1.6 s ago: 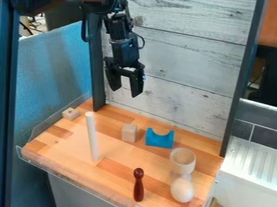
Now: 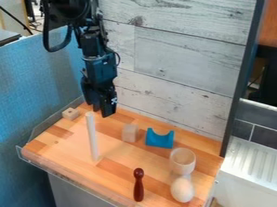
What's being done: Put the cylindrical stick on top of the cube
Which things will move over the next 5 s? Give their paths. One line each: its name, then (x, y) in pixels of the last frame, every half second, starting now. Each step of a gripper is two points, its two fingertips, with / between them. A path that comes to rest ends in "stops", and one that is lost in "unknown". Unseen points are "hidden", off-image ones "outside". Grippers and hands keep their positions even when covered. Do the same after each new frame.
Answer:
wooden cylindrical stick: (92, 137) (92, 137) (92, 137) (93, 137) (96, 134) (104, 121) (114, 109) (125, 108) (128, 105) (129, 103) (129, 103)
black robot gripper: (91, 103)/(109, 115) (83, 105)/(100, 118) (83, 110)/(97, 123) (84, 122)/(95, 132) (90, 125)/(97, 131) (97, 109)/(103, 114) (107, 97)/(114, 101) (119, 97)/(126, 101) (122, 94)/(129, 98) stops

